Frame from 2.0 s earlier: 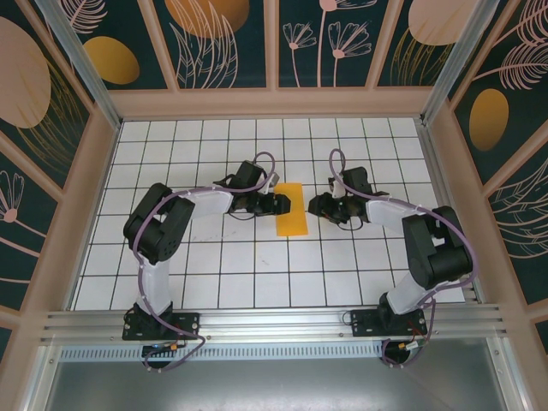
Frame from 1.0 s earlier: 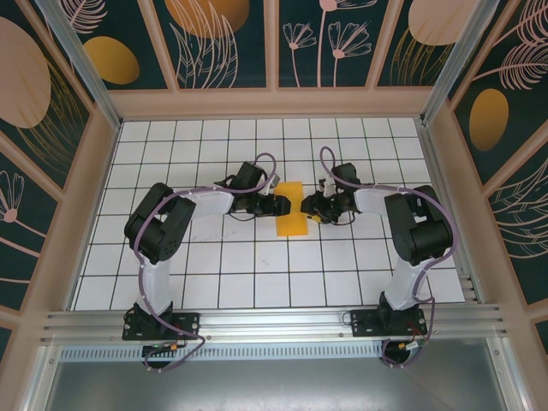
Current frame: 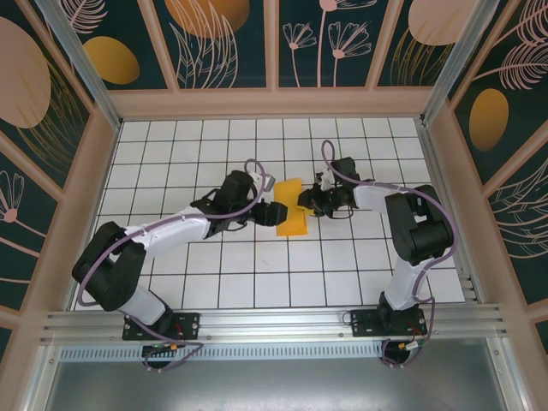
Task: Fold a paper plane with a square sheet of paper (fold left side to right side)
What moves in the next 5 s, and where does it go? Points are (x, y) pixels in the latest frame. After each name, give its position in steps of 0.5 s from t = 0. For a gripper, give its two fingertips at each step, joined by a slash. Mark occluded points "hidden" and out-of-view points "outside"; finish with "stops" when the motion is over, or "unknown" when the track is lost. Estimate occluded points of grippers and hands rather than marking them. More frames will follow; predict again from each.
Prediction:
robot's left gripper: (271, 208)/(286, 212) (288, 219)/(308, 228) (285, 219)/(302, 226) (290, 221)/(295, 224) (298, 222)/(298, 222) (296, 226)/(296, 226) (294, 225)/(294, 225) (289, 225)/(290, 225) (284, 218)/(284, 219) stops
robot's right gripper: (296, 205)/(300, 209) (293, 199)/(297, 202) (292, 199)/(296, 203) (293, 199)/(297, 202) (297, 190)/(305, 196) (318, 216)/(320, 218) (304, 231)/(306, 231) stops

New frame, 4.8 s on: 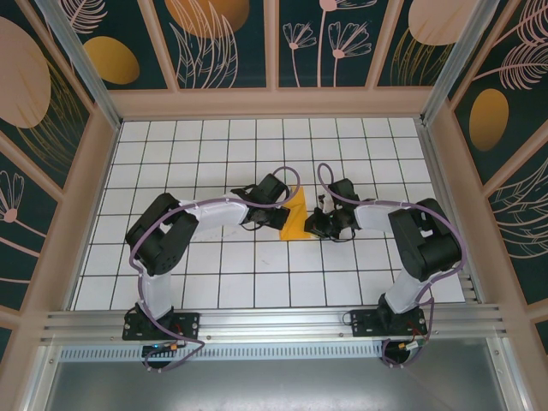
robot's left gripper: (281, 219)/(281, 219) (280, 220)/(281, 220) (281, 219)/(282, 219) (280, 218)/(281, 218) (281, 218)/(282, 218) (282, 218)/(283, 219) (282, 218)/(284, 219) (282, 218)/(284, 219) (282, 218)/(284, 219) (278, 217)/(285, 219) (279, 206)/(290, 210)
robot's right gripper: (305, 231)/(306, 231) (304, 230)/(306, 231) (304, 230)/(306, 231) (304, 230)/(306, 231) (304, 230)/(306, 231) (303, 230)/(306, 231) (299, 214)/(301, 215) (289, 210)/(291, 211) (293, 215)/(295, 216) stops

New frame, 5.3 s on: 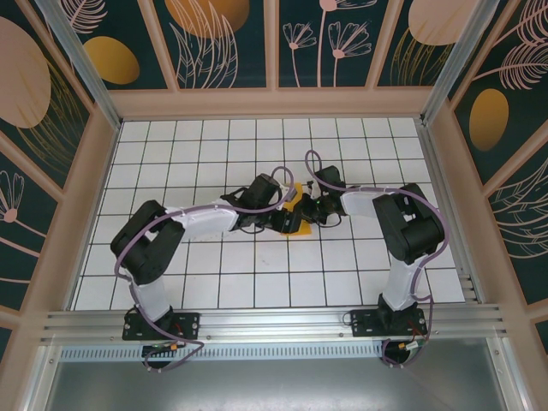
robot's left gripper: (289, 221)/(299, 225) (287, 231)/(297, 234) (286, 235)/(295, 238) (279, 245)/(288, 248) (284, 226)/(293, 228) (284, 234)/(293, 236) (284, 234)/(292, 235) (284, 234)/(291, 235) (282, 234)/(290, 236) (283, 226)/(290, 226) (285, 233)/(292, 232)

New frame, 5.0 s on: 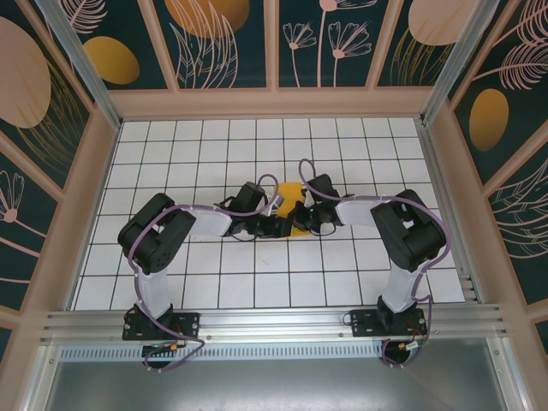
robot's left gripper: (285, 233)/(292, 232) (285, 233)/(292, 233) (285, 233)/(293, 233) (285, 233)/(292, 233) (285, 233)/(292, 233) (285, 233)/(292, 233) (285, 233)/(292, 233) (285, 233)/(292, 233) (285, 233)/(292, 233) (285, 233)/(293, 233) (271, 211)/(284, 211)
robot's right gripper: (287, 224)/(288, 224) (291, 218)/(291, 218) (290, 217)/(291, 217) (291, 216)/(292, 216) (293, 214)/(294, 214) (305, 207)/(305, 207) (304, 207)/(304, 207) (292, 220)/(293, 220) (293, 217)/(294, 217) (308, 204)/(309, 205) (318, 199)/(326, 203)

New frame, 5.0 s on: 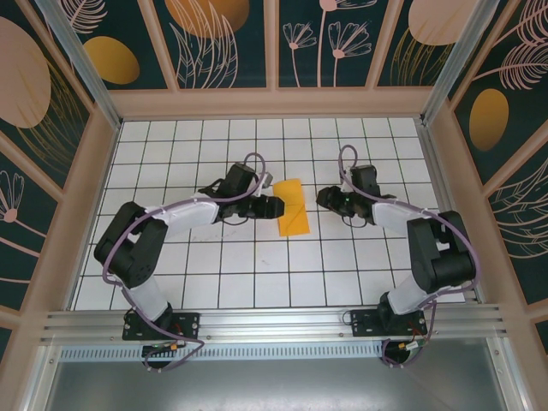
orange paper sheet: (291, 208) (291, 208) (290, 207) (292, 185) (295, 162) (290, 159) (286, 156) (276, 172) (265, 192) (262, 206) (270, 208)
robot's left gripper: (271, 211)/(284, 211) (278, 213)/(285, 213) (276, 211)/(278, 211) (270, 210)/(279, 209) (252, 173)/(272, 172) (274, 174)/(279, 172) (277, 173)/(277, 173) (270, 184)/(270, 184) (251, 205)/(251, 206) (265, 218)/(270, 221) (276, 207)/(291, 214)
robot's right gripper: (318, 199)/(326, 202) (313, 203)/(322, 208) (297, 201)/(305, 206) (291, 202)/(292, 202) (302, 162)/(303, 162) (292, 154)/(293, 154) (294, 154)/(294, 155) (326, 162)/(340, 167) (345, 200)/(364, 206) (347, 201)/(366, 207) (338, 202)/(356, 207)

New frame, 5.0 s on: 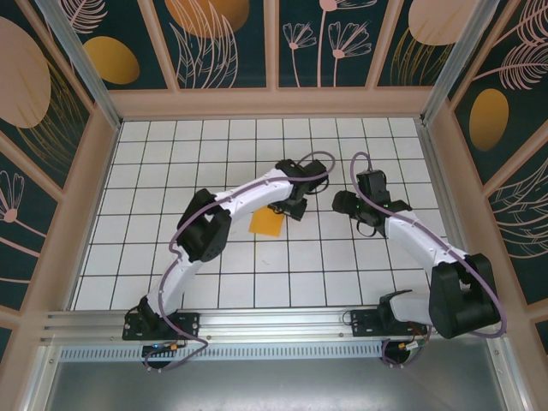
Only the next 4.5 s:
robot's left gripper: (276, 208)/(291, 214) (234, 193)/(254, 191) (238, 195)/(254, 189) (243, 201)/(258, 195) (248, 208)/(262, 202) (255, 207)/(266, 202) (260, 208)/(264, 206) (263, 211)/(263, 211) stops
robot's right gripper: (339, 202)/(357, 208) (296, 189)/(312, 193) (274, 181)/(289, 185) (275, 185)/(288, 188) (275, 186)/(288, 188) (275, 186)/(288, 188) (274, 185)/(287, 187) (280, 185)/(298, 184) (270, 234)/(288, 220) (256, 245)/(272, 227)

